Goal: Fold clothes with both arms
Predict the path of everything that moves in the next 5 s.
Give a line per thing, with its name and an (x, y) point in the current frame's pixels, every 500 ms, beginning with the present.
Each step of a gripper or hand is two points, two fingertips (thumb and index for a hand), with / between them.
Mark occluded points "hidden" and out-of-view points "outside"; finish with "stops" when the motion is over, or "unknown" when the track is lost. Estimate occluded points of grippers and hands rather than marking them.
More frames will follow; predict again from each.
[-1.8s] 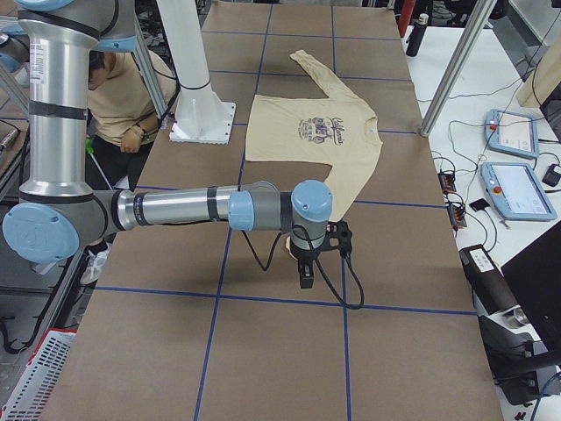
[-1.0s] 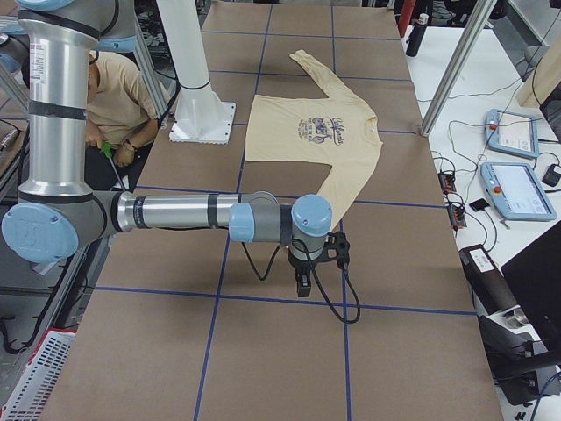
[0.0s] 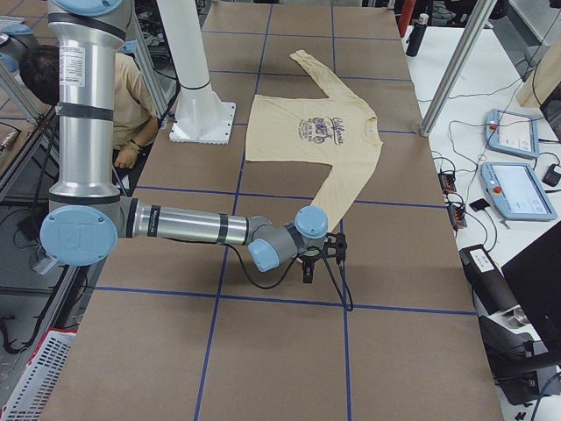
yellow long-sleeved shirt: (321, 138) (321, 138) (321, 138) (321, 138) (321, 138) (321, 138) (320, 135) (319, 131) (318, 127) stops
hand on the right: (116, 161)/(119, 168) (115, 155)/(118, 161) (115, 149)/(117, 155) (111, 148)/(114, 154) (109, 147)/(111, 153) (107, 146)/(109, 153) (103, 144)/(104, 151) (99, 142)/(99, 149) (95, 141)/(93, 147) stops
robot's right gripper: (308, 251)/(307, 277) (309, 244)/(308, 268) (308, 246)/(307, 268) (306, 250)/(304, 269) (304, 256)/(303, 266) (303, 256)/(303, 257) (322, 216)/(322, 216) (348, 143)/(348, 144) (355, 95)/(355, 95) (342, 75)/(341, 76) (340, 75)/(340, 76)

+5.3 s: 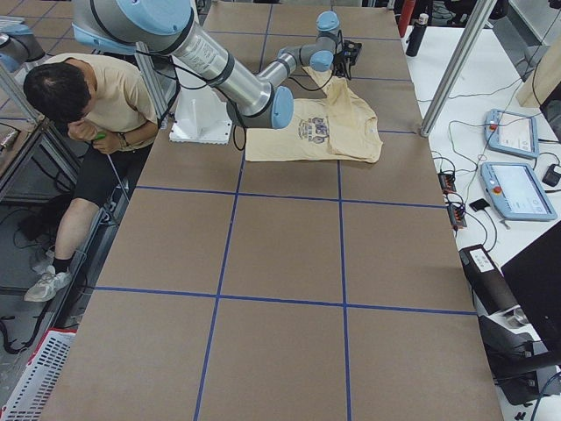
hand on the right: (96, 139)/(94, 146) (103, 164)/(106, 171) (110, 189)/(117, 197) (114, 201)/(123, 209) (114, 202)/(123, 210) (114, 201)/(122, 209) (115, 201)/(122, 209) (114, 196)/(120, 203) (106, 162)/(107, 168) (99, 129)/(94, 133) (95, 118)/(88, 123)
robot's left gripper: outside outside (318, 12)/(314, 17) (306, 37)/(302, 41) (304, 45)/(301, 49) (307, 50)/(305, 53) stops
robot's right gripper: (344, 75)/(344, 76) (350, 64)/(344, 76) (350, 82)/(341, 99) (348, 118)/(340, 137) (346, 125)/(339, 145) stops

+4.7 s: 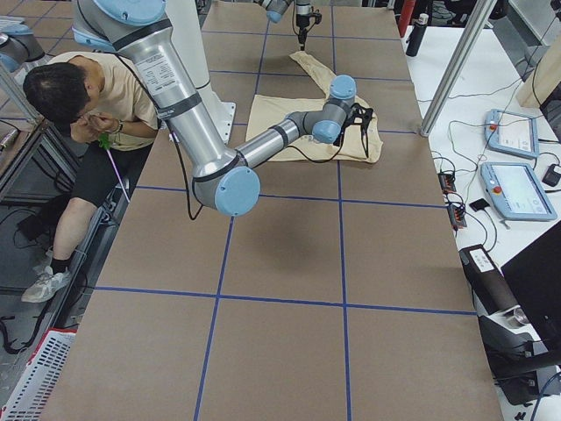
hand on the left: (97, 132)/(97, 138) (96, 130)/(96, 136) (95, 129)/(95, 135) (93, 129)/(93, 135) (91, 130)/(91, 136) (91, 130)/(91, 136) (91, 129)/(91, 136) (90, 129)/(90, 135) (90, 128)/(90, 134) (89, 131)/(88, 138) (88, 134)/(87, 142)
hand on the right: (96, 118)/(90, 123) (94, 118)/(87, 123) (91, 118)/(84, 124) outside outside outside outside outside outside outside (109, 189)/(112, 200)
robot's left gripper: (303, 52)/(303, 52) (304, 49)/(304, 49) (318, 52)/(318, 52) (339, 75)/(339, 75) (351, 96)/(351, 96) (358, 109)/(358, 109) (352, 124)/(352, 124) (345, 129)/(349, 130) (328, 119)/(334, 120) (310, 93)/(313, 93) (305, 76)/(305, 77)
robot's right gripper: (346, 125)/(339, 144) (346, 129)/(339, 149) (344, 154)/(337, 176) (338, 188)/(333, 211) (337, 208)/(334, 232) (337, 211)/(333, 235) (336, 214)/(332, 238) (336, 215)/(332, 239) (332, 191)/(324, 213) (299, 158)/(287, 176) (269, 152)/(256, 167)

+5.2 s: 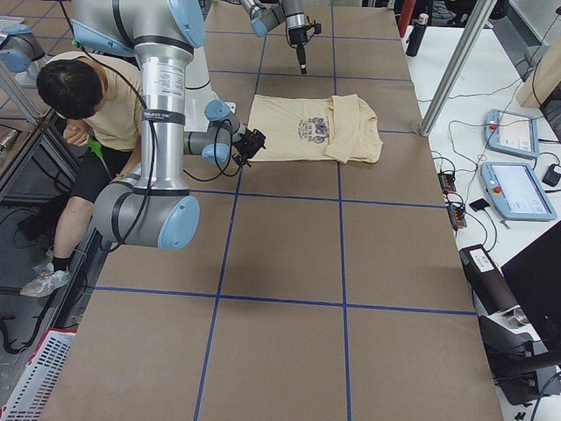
robot's right gripper: (265, 151)/(252, 166) (262, 142)/(249, 157) (259, 146)/(246, 160) (257, 149)/(245, 162) (255, 151)/(246, 161) (253, 155)/(250, 158) (252, 155)/(251, 157) stops

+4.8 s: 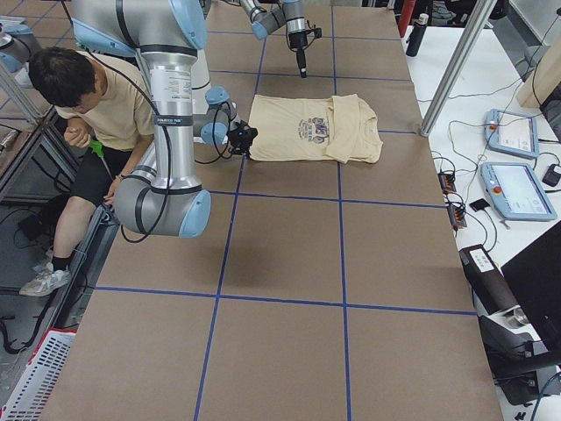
robot's left gripper: (304, 79)/(305, 79) (307, 81)/(308, 83) (300, 85)/(302, 90) (284, 85)/(286, 92) (279, 85)/(281, 90) (273, 86)/(274, 90) (267, 88)/(268, 92) (262, 91)/(263, 95) (260, 93)/(262, 97) stops

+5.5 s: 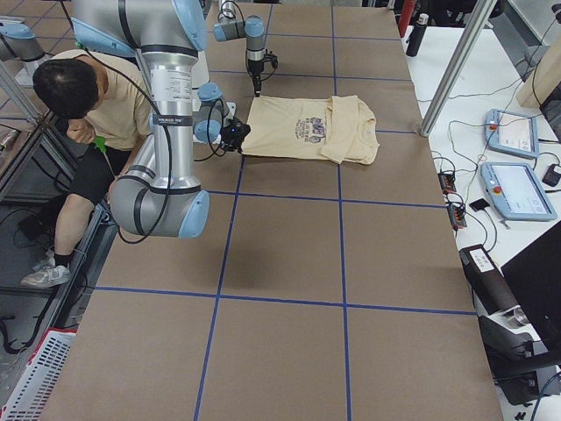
yellow long-sleeved shirt: (310, 129) (310, 129) (310, 129) (310, 129) (311, 128) (318, 128) (325, 128) (331, 129) (338, 129) stops
green-handled reacher stick: (111, 169) (111, 168) (109, 171) (107, 175) (106, 179) (109, 181) (111, 182) (112, 179) (113, 175) stops
hand on the left: (94, 132)/(91, 140) (93, 130)/(90, 137) (89, 135)/(86, 142) (85, 139)/(83, 147) (86, 139)/(83, 147) (96, 132)/(95, 140) (104, 127)/(103, 134) (103, 125)/(103, 132) (102, 123)/(102, 131) stops
robot's left gripper: (257, 95)/(258, 99) (257, 96)/(258, 98) (257, 96)/(258, 98) (257, 97)/(257, 98) (255, 89)/(255, 89) (262, 75)/(262, 75) (300, 75)/(300, 75) (329, 75)/(329, 75) (347, 80)/(347, 80) (358, 88)/(358, 88) (359, 91)/(359, 92)
robot's right gripper: (241, 152)/(241, 153) (241, 152)/(241, 153) (241, 152)/(241, 153) (241, 153)/(241, 153) (241, 147)/(241, 147) (254, 138)/(254, 139) (291, 135)/(291, 136) (336, 143)/(336, 143) (358, 150)/(357, 150) (362, 158)/(362, 158) (360, 161)/(360, 161)

